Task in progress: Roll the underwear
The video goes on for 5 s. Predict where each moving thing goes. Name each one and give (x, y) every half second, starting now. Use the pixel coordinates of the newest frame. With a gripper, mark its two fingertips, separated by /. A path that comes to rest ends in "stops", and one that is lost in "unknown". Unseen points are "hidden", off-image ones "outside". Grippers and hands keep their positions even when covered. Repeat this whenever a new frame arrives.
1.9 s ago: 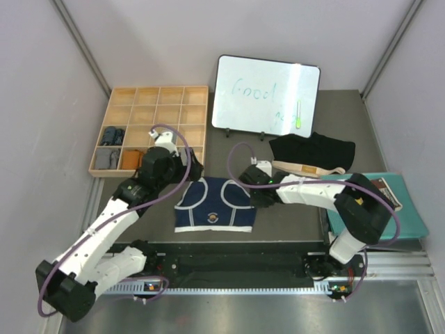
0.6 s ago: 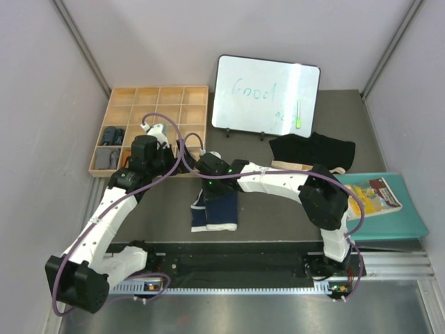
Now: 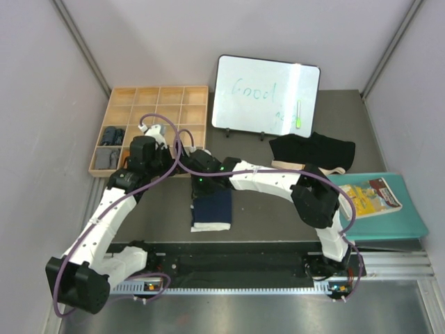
navy underwear with white trim: (212, 207) (212, 207) (212, 207) (212, 207) (211, 207) (211, 208) (214, 207) (219, 207) stops
robot's left gripper: (171, 166)/(192, 163) (167, 169)/(189, 165) (171, 179)/(192, 174) (182, 207)/(200, 198) (184, 213)/(199, 204) (190, 215)/(198, 211) (197, 208)/(197, 208) (218, 209)/(218, 209) (220, 212)/(220, 212) (223, 214)/(223, 214) (222, 219)/(222, 219)
robot's right gripper: (193, 198)/(193, 198) (187, 200)/(194, 199) (212, 204)/(226, 202) (225, 219)/(232, 218) (225, 226)/(228, 225) (223, 226)/(226, 225) (223, 226)/(226, 225) (223, 225)/(226, 225) (224, 224)/(234, 223) (237, 218)/(249, 219) (225, 208)/(238, 210)

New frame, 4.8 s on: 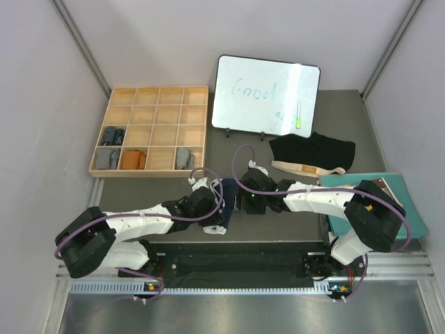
robot's left gripper: (222, 219)/(222, 219) (223, 219)/(223, 219) (226, 218)/(232, 217) (221, 198)/(231, 197) (209, 214)/(218, 213) (207, 213)/(216, 211) (206, 214)/(215, 212) (208, 220)/(216, 219) (208, 223)/(216, 221) (213, 223)/(220, 221) (213, 224)/(220, 222)
robot's right gripper: (231, 209)/(246, 211) (222, 208)/(236, 210) (230, 209)/(231, 209) (225, 206)/(236, 207) (224, 207)/(231, 207) (223, 209)/(229, 209) (226, 211)/(226, 211) (228, 207)/(228, 207) (232, 209)/(232, 209) (231, 213)/(242, 213) (225, 226)/(229, 226)

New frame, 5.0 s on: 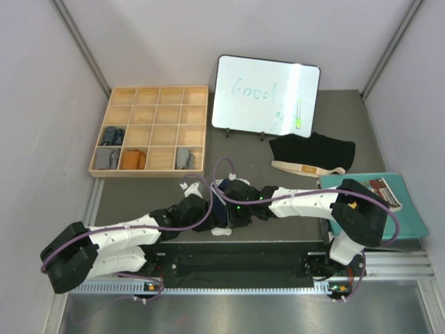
robot's right gripper: (225, 227)/(228, 227) (227, 229)/(227, 229) (225, 228)/(230, 228) (218, 192)/(225, 191) (218, 196)/(223, 195) (214, 196)/(218, 196) (217, 198)/(217, 198) (222, 191)/(222, 191) (225, 193)/(234, 192) (224, 221)/(237, 220) (222, 231)/(234, 231)

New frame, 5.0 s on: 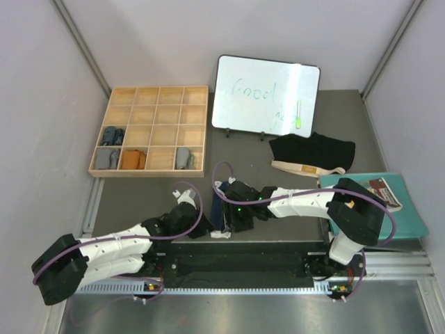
robot's left gripper: (214, 228)/(215, 228) (211, 229)/(218, 227) (216, 233)/(217, 232) (218, 236)/(218, 236) (215, 239)/(215, 239) (213, 239)/(213, 239) (213, 237)/(213, 237) (205, 227)/(212, 222) (201, 219)/(207, 217) (203, 221)/(209, 219) (203, 222)/(210, 220)
robot's right gripper: (222, 231)/(234, 231) (228, 231)/(228, 231) (228, 231)/(228, 231) (223, 226)/(234, 220) (214, 246)/(223, 231) (213, 250)/(221, 235) (220, 239)/(221, 237) (219, 238)/(219, 237) (217, 234)/(218, 234) stops

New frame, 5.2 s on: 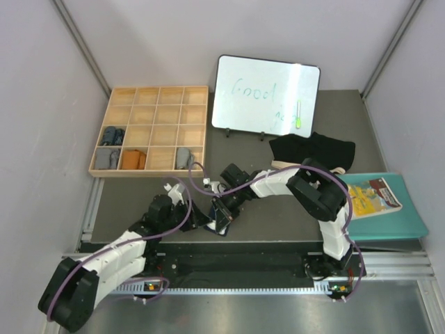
robot's left gripper: (205, 222)/(211, 220) (211, 222)/(212, 221) (212, 220)/(213, 220) (213, 220)/(213, 220) (205, 217)/(217, 214) (208, 217)/(216, 216) (213, 220)/(213, 220) (212, 224)/(212, 224) (212, 228)/(212, 228) stops
robot's right gripper: (217, 231)/(217, 231) (214, 224)/(221, 218) (225, 225)/(238, 220) (218, 224)/(228, 219) (224, 218)/(224, 218) (224, 219)/(224, 219) (221, 220)/(224, 219) (230, 224)/(241, 216) (216, 244)/(222, 230) (217, 241)/(219, 234) (218, 237)/(220, 232)

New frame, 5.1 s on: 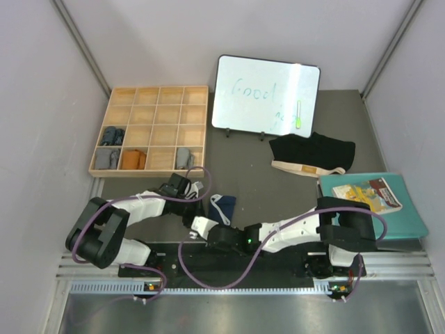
robot's left gripper: (211, 230)/(211, 230) (204, 221)/(213, 217) (207, 214)/(213, 212) (211, 217)/(217, 217) (216, 219)/(216, 219) (212, 216)/(212, 216) (214, 215)/(214, 215) (214, 215)/(215, 215) (205, 208)/(216, 205) (205, 215)/(213, 213) (215, 213)/(215, 213)
robot's right gripper: (218, 235)/(219, 233) (218, 233)/(218, 233) (223, 228)/(223, 228) (224, 224)/(224, 224) (223, 225)/(224, 225) (227, 214)/(234, 211) (226, 215)/(235, 214) (229, 218)/(229, 218) stops

